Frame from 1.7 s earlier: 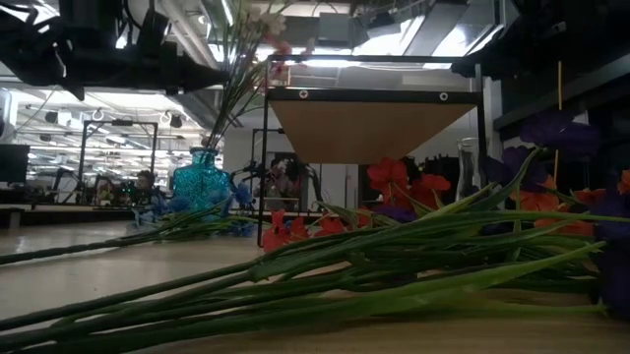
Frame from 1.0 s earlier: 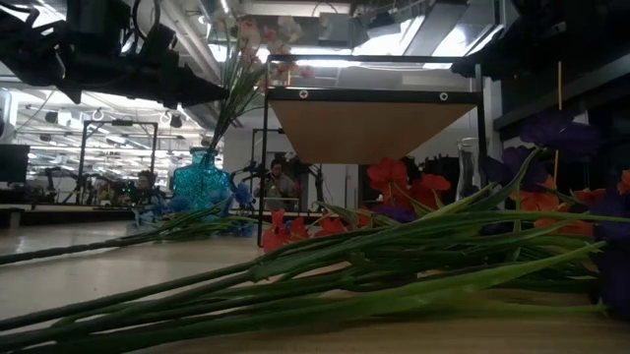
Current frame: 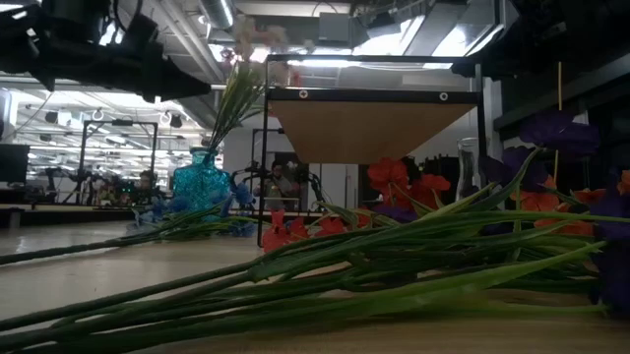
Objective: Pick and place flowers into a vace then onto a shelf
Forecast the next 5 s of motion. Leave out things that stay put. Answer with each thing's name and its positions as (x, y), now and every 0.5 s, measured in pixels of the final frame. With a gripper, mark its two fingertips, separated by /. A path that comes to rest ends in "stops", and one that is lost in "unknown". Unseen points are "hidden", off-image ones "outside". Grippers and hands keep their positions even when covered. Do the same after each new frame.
robot's left gripper: (209, 89)/(210, 88) (205, 74)/(205, 71) (202, 83)/(202, 83) (202, 71)/(202, 71) (197, 78)/(196, 78) (195, 54)/(195, 54) (255, 42)/(255, 40) (274, 117)/(281, 94) (279, 216)/(294, 208) (289, 256)/(309, 258) (286, 308)/(304, 330)
robot's right gripper: (449, 70)/(449, 70) (449, 70)/(449, 70) (449, 69)/(449, 70) (453, 47)/(452, 47) (467, 36)/(466, 36) (464, 38)/(463, 38) (467, 46)/(466, 46) (469, 50)/(468, 51) (471, 58)/(470, 58) stops

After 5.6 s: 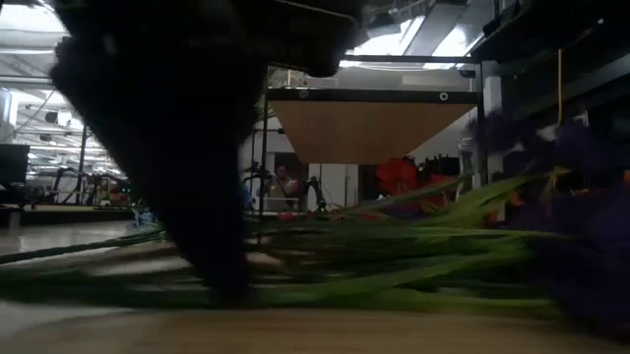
purple flower bunch: (392, 246) (322, 83) (274, 6) (211, 4) (147, 7) (186, 12) (206, 14) (217, 25) (218, 46) (218, 68) (217, 87)
robot's left gripper: (222, 297)/(222, 298) (169, 94)/(168, 94) outside (185, 23)/(184, 22) outside outside (220, 16)/(220, 16) (209, 34)/(209, 34) (211, 62)/(211, 62) (218, 89)/(219, 88) (214, 112)/(218, 111)
robot's right gripper: (471, 59)/(470, 59) (472, 60)/(471, 61) (473, 64)/(473, 64) (477, 63)/(476, 63) (474, 56)/(473, 57) (463, 45)/(462, 45) (449, 50)/(448, 51) (445, 55)/(444, 55) stops

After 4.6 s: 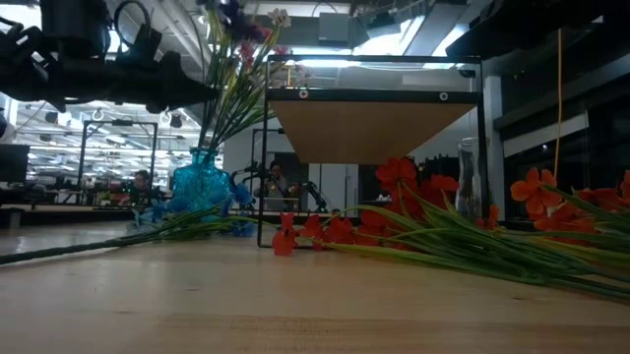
purple flower bunch: (219, 71) (217, 87) (209, 87) (201, 87) stops
robot's left gripper: (218, 94)/(219, 93) (214, 111)/(218, 109) (207, 86)/(214, 84) (196, 109)/(204, 110) (186, 124)/(193, 126) (190, 130)/(192, 132) (190, 132)/(193, 131) (185, 129)/(194, 130) (185, 142)/(195, 145) (193, 153)/(204, 154) (198, 157)/(209, 158)

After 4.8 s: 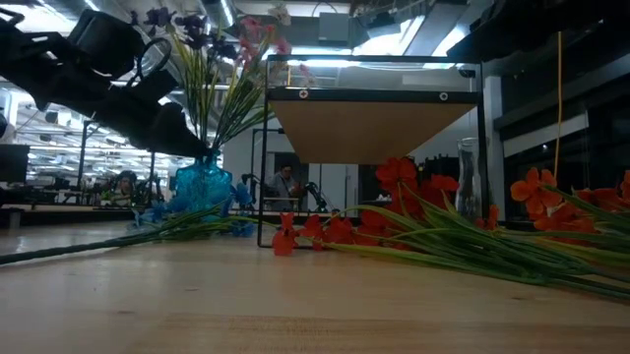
pink and white flower bunch: (248, 88) (248, 88) (250, 89) (259, 87) (265, 56) (283, 17) (310, 8) (354, 26) (362, 32) (364, 37) (365, 38)
purple flower bunch: (199, 88) (199, 88) (202, 87) (213, 78) (221, 46) (245, 10) (291, 7) (328, 23) (335, 29) (335, 34) (337, 35)
teal glass vase: (204, 189) (204, 189) (206, 189) (206, 182) (219, 147) (248, 104) (293, 84) (327, 101) (335, 107) hidden hidden
robot's left gripper: (199, 153)/(210, 153) (205, 155)/(215, 156) (211, 160)/(221, 162) (214, 159)/(220, 160) (222, 111)/(229, 109) (252, 74)/(256, 68) (299, 66)/(303, 60) (336, 82)/(339, 77) (338, 83)/(341, 77) (340, 92)/(343, 87) (341, 89)/(344, 84)
robot's right gripper: (446, 57)/(445, 57) (446, 57)/(445, 57) (445, 56)/(445, 57) (446, 57)/(445, 57) (445, 57)/(445, 57) (443, 52)/(443, 52) (440, 51)/(439, 51) (430, 64)/(430, 65) (428, 72)/(428, 72) (426, 76)/(425, 76) (425, 78)/(425, 78)

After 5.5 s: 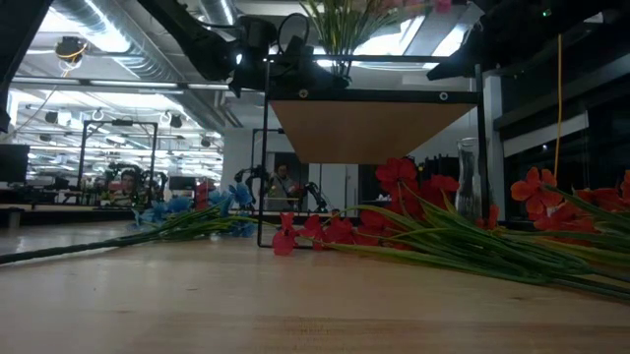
robot's left gripper: (342, 87)/(346, 81) (342, 93)/(346, 88) (342, 96)/(346, 90) (342, 98)/(346, 92) (341, 100)/(346, 94) (341, 101)/(346, 94) (339, 99)/(344, 92) (339, 100)/(343, 92) (337, 100)/(340, 92) (328, 94)/(330, 87) (300, 101)/(301, 95)

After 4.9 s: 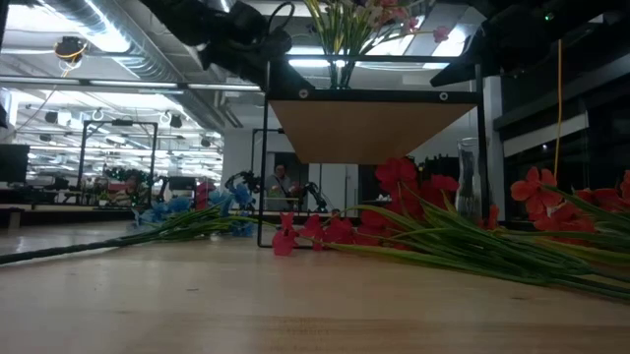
blue flower bunch: (165, 225) (165, 225) (165, 225) (165, 225) (165, 225) (165, 225) (167, 225) (171, 203) (175, 175) (183, 95) (201, 33)
robot's left gripper: (312, 97)/(312, 91) (267, 113)/(268, 110) (217, 115)/(218, 115) (168, 111)/(168, 111) (168, 117)/(171, 115) (150, 173)/(167, 169) (136, 223)/(156, 227) (141, 249)/(156, 253) (128, 212)/(129, 212) (151, 100)/(151, 99) (196, 52)/(196, 52)
robot's right gripper: (428, 84)/(428, 84) (429, 86)/(429, 86) (439, 99)/(439, 99) (458, 65)/(458, 65) (463, 69)/(462, 69) (465, 70)/(464, 70) (466, 73)/(466, 73) (467, 74)/(466, 75) (467, 74)/(466, 75) (467, 74)/(466, 75) (462, 56)/(461, 56)

